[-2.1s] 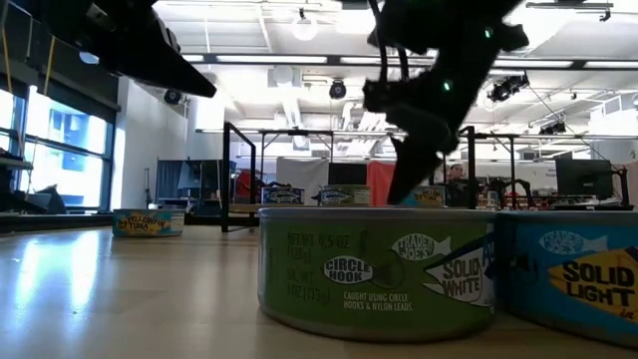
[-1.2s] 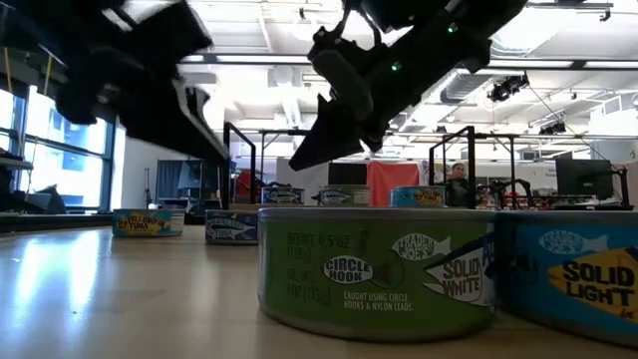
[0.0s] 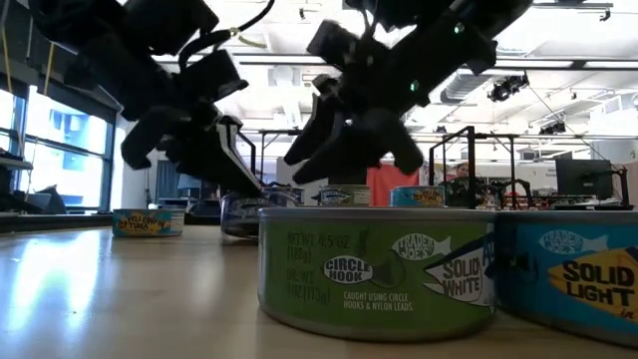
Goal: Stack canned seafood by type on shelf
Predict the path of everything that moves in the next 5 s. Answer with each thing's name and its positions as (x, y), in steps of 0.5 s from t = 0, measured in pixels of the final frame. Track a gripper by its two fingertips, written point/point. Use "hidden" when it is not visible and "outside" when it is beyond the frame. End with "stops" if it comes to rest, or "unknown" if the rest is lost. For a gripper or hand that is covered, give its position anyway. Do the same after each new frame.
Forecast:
dark blue salmon can: (254, 214) (268, 199) (281, 192) (285, 170) (275, 181) (275, 187) (274, 193) stops
robot's left gripper: (259, 192)/(259, 192) (269, 165)/(269, 165) (251, 158)/(251, 159) (197, 116)/(197, 116) (192, 105)/(192, 105) (192, 104)/(192, 104) (192, 105)/(192, 104) (192, 104)/(192, 104) (192, 104)/(192, 104) (191, 116)/(191, 116) (191, 115)/(191, 115)
robot's right gripper: (297, 181)/(289, 164) (284, 211)/(280, 185) (292, 197)/(292, 185) (288, 171)/(291, 162) (278, 185)/(281, 176) (277, 191)/(282, 172) (286, 199)/(291, 181) (292, 170)/(301, 159) (262, 187)/(262, 187) (274, 185)/(275, 184) (279, 182)/(281, 181)

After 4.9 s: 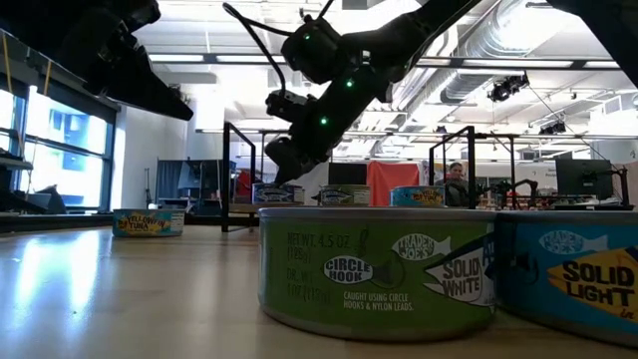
robot's left gripper: (191, 115)/(191, 115) (191, 115)/(191, 115) (196, 108)/(196, 107) (199, 103)/(199, 103) (201, 100)/(201, 100) (201, 100)/(201, 100) (201, 100)/(201, 100) (201, 100)/(201, 99) (200, 101)/(200, 100) (212, 124)/(212, 124) (257, 97)/(257, 96)
robot's right gripper: (279, 181)/(280, 181) (290, 147)/(292, 146) (364, 173)/(364, 173) (330, 174)/(330, 174) (357, 187)/(358, 187) (357, 181)/(358, 180) (359, 179)/(360, 179) (342, 188)/(344, 188) (322, 128)/(322, 129) (486, 152)/(483, 155) (442, 126)/(439, 128)

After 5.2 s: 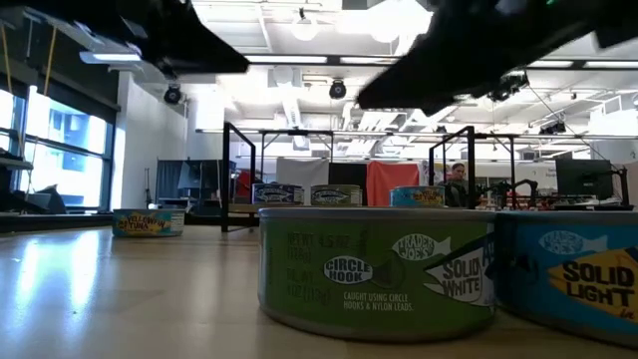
teal yellowfin tuna can: (149, 222) (149, 222) (149, 222) (156, 222) (174, 221) (210, 206) (227, 201) (234, 195) (242, 195) (286, 175) (362, 140)
robot's left gripper: (248, 67)/(248, 66) (187, 93)/(187, 93) (155, 184)/(155, 191) (144, 208)/(141, 214) (167, 212)/(167, 212) (213, 170)/(213, 170) (232, 163)/(232, 163) (238, 153)/(238, 153) (244, 137)/(244, 136) (221, 137)/(214, 139) (251, 132)/(247, 130)
robot's right gripper: (361, 99)/(360, 101) (333, 95)/(332, 101) (333, 81)/(330, 90) (333, 81)/(330, 90) (327, 88)/(326, 95) (320, 118)/(324, 120) (253, 154)/(255, 139) (241, 184)/(245, 168) (240, 184)/(244, 178) (256, 188)/(263, 184) (366, 104)/(371, 98)

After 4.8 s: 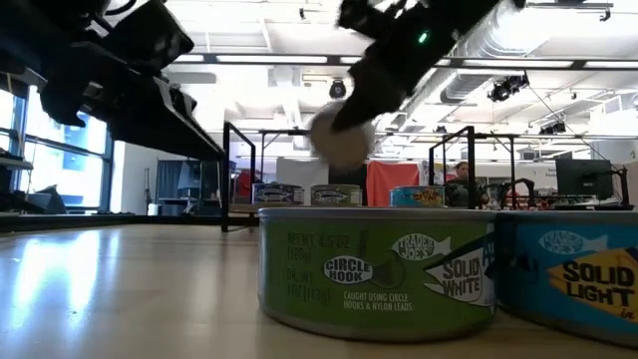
teal yellowfin tuna can: (342, 136) (392, 147) (410, 182) stops
robot's left gripper: (224, 157)/(218, 157) (267, 119)/(264, 116) (266, 126)/(263, 123) (266, 126)/(263, 123) (266, 126)/(264, 123) (263, 123)/(259, 119) (261, 122)/(257, 118) (261, 121)/(257, 118) (262, 119)/(258, 116) (263, 114)/(260, 109) (264, 114)/(260, 108)
robot's right gripper: (335, 128)/(340, 123) (384, 148)/(386, 140) (404, 176)/(404, 168) (406, 185)/(404, 170) (401, 170)/(401, 156) (361, 121)/(352, 127) outside outside outside outside (444, 86)/(444, 86)

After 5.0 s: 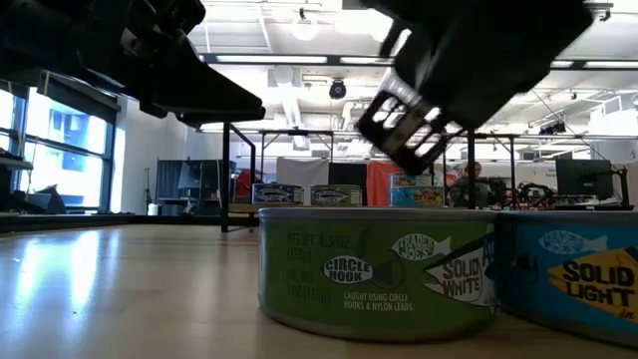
green albacore tuna can: (377, 273) (353, 257) (319, 248) (286, 239) (261, 232) (269, 232) (277, 220) (306, 173) (319, 155) (326, 157) (333, 160)
robot's left gripper: (264, 114)/(260, 108) (264, 106)/(261, 98) (257, 88)/(251, 82) (223, 146)/(210, 149) (254, 210)/(239, 218) (270, 228)/(260, 236) (271, 193)/(271, 193) (303, 128)/(303, 128) (313, 110)/(313, 110) (256, 144)/(256, 144) (215, 135)/(215, 136)
robot's right gripper: (444, 86)/(444, 86) (391, 230)/(391, 230) (284, 219)/(284, 219) (315, 174)/(315, 174) (358, 151)/(358, 151) (343, 104)/(345, 111) (350, 155)/(342, 141) (348, 167)/(333, 138) (337, 158)/(329, 140) (342, 122)/(343, 115) (334, 145)/(336, 138)

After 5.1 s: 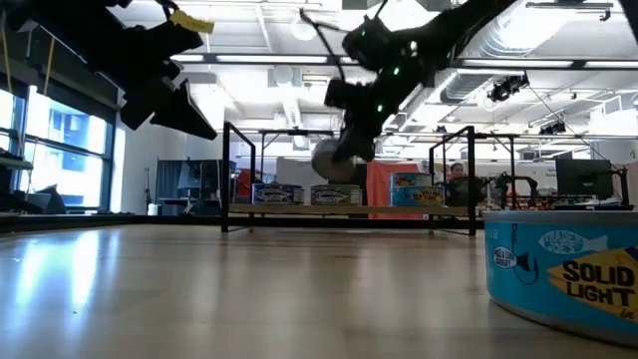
green albacore tuna can: (334, 161) (337, 168) (341, 176) (342, 180) stops
seafood can with silver base: hidden hidden hidden hidden hidden hidden hidden hidden hidden (88, 196) (154, 199)
robot's left gripper: (215, 135)/(215, 136) (214, 135)/(214, 136) (213, 135)/(213, 135) (212, 132)/(212, 132) (164, 129)/(163, 129) outside outside outside outside (175, 179)/(175, 179) (175, 125)/(175, 125)
robot's right gripper: (333, 158)/(334, 151) (339, 174)/(340, 166) (344, 178)/(345, 161) (346, 167)/(346, 149) (281, 89)/(278, 99) (258, 101)/(262, 102) (321, 141)/(325, 129) (323, 141)/(327, 130) (321, 140)/(325, 129) (315, 134)/(318, 130) (279, 152)/(284, 154)

